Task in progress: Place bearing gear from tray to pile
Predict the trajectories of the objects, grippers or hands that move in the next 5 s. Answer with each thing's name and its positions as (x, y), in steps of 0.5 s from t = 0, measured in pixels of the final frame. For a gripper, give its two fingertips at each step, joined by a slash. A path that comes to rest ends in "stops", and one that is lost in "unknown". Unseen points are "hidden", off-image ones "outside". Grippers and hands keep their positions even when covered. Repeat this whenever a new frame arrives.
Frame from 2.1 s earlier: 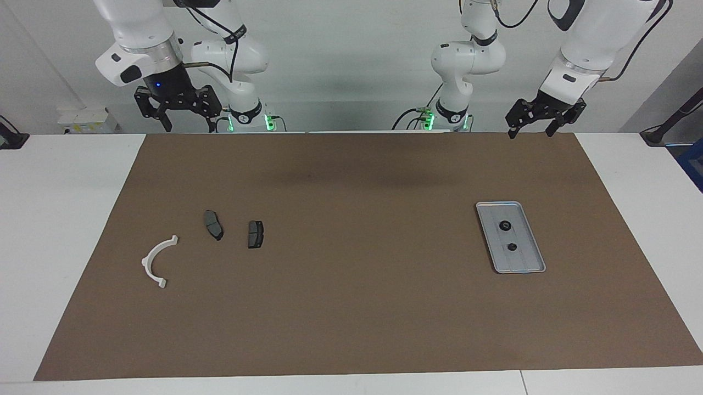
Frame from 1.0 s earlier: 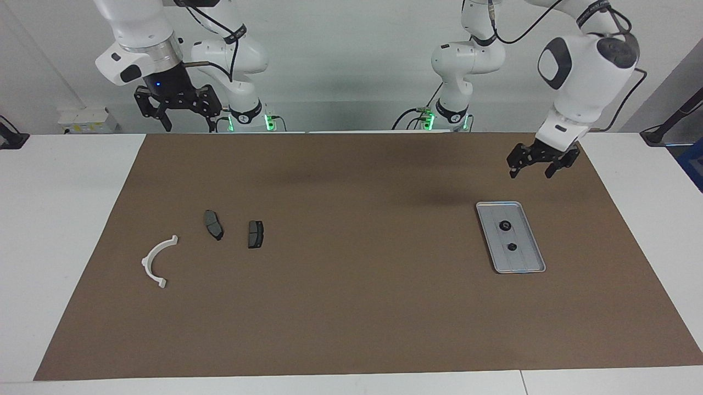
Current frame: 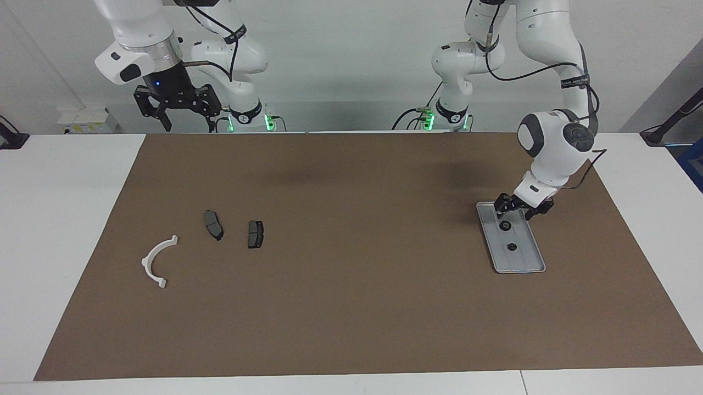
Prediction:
large black bearing gear: (505, 225) (505, 225) (505, 225) (511, 222) (487, 212) (397, 202) (378, 212) (380, 225) stops
robot's left gripper: (501, 218)/(527, 219) (498, 220)/(524, 222) (496, 226)/(520, 227) (503, 228)/(513, 228) (514, 210)/(526, 210) (384, 202)/(395, 201) (372, 222)/(382, 220) (376, 228)/(386, 227) (375, 232)/(393, 230) (428, 224)/(460, 221) (519, 223)/(553, 222)
robot's right gripper: (170, 128)/(211, 128) (171, 128)/(211, 128) (173, 138)/(213, 137) (194, 182)/(231, 181) (212, 221)/(247, 221) (210, 227)/(244, 228) (208, 228)/(242, 229) (210, 227)/(244, 228) (244, 220)/(277, 223) (272, 216)/(303, 223) (313, 213)/(342, 221)

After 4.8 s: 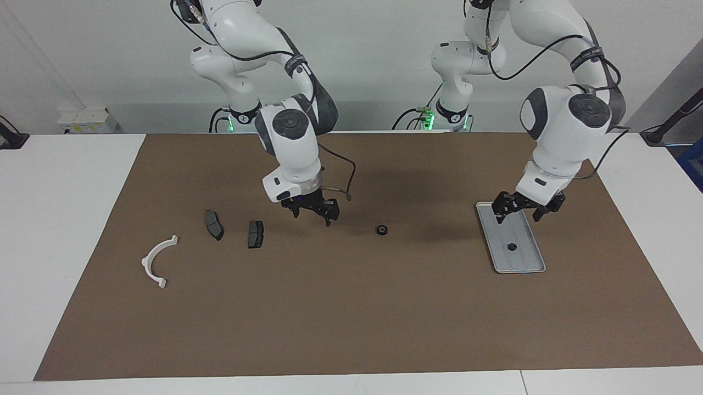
large black bearing gear: (381, 229) (381, 229) (381, 229) (381, 229) (381, 229) (380, 229) (366, 231) (260, 253) (214, 276) (215, 285) (216, 285)
small black bearing gear: (512, 247) (512, 247) (512, 247) (512, 247) (512, 247) (513, 246) (523, 241) (509, 217) (396, 201) (365, 207) (372, 220)
robot's left gripper: (501, 221)/(535, 219) (509, 238)/(541, 238) (505, 238)/(533, 238) (504, 243)/(531, 243) (502, 246)/(528, 246) (507, 248)/(514, 248) (520, 242)/(528, 242) (508, 219)/(517, 218) (382, 197)/(390, 196) (362, 213)/(369, 212) (370, 228)/(378, 227)
robot's right gripper: (298, 216)/(327, 224) (346, 213)/(374, 222) (365, 220)/(393, 229) (365, 223)/(392, 232) (372, 228)/(393, 235) (377, 231)/(388, 234) (362, 232)/(372, 236) (252, 254)/(266, 255) (208, 279)/(221, 279) (209, 288)/(222, 288) (204, 287)/(228, 286)

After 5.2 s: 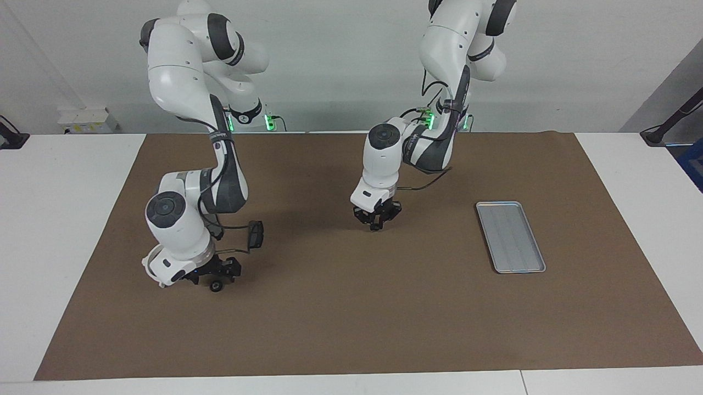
small black bearing gear: (375, 227) (375, 229) (375, 231) (376, 232) (376, 232) (376, 232) (376, 232) (376, 232) (376, 232) (375, 232) (350, 237)
robot's left gripper: (372, 229)/(379, 228) (371, 231)/(378, 230) (371, 233)/(380, 231) (368, 235)/(394, 232) (493, 219)/(528, 213) (570, 157)/(607, 150) (551, 142)/(587, 136) (549, 140)/(584, 134) (541, 140)/(576, 135) stops
robot's right gripper: (197, 282)/(231, 280) (202, 249)/(240, 245) (200, 247)/(237, 243) (208, 245)/(245, 243) (285, 223)/(318, 228) (340, 211)/(370, 219) (364, 221)/(392, 230) (362, 226)/(389, 236) (363, 229)/(385, 236) (372, 233)/(379, 235) (356, 233)/(363, 236)

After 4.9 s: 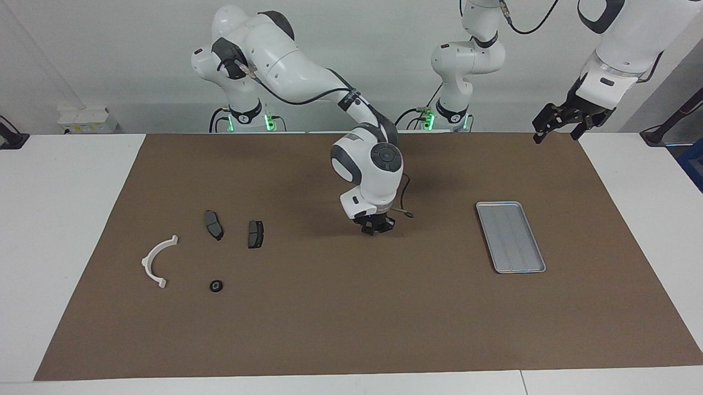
small black bearing gear: (369, 232) (269, 258) (241, 280) stops
robot's right gripper: (365, 231)/(372, 234) (263, 257)/(272, 259) (234, 280)/(243, 280) (241, 284)/(249, 284) (230, 283)/(259, 282) (222, 283)/(254, 283) (216, 280)/(250, 280) (193, 233)/(230, 236) (171, 178)/(212, 176) (176, 137)/(217, 134) (176, 142)/(215, 139)

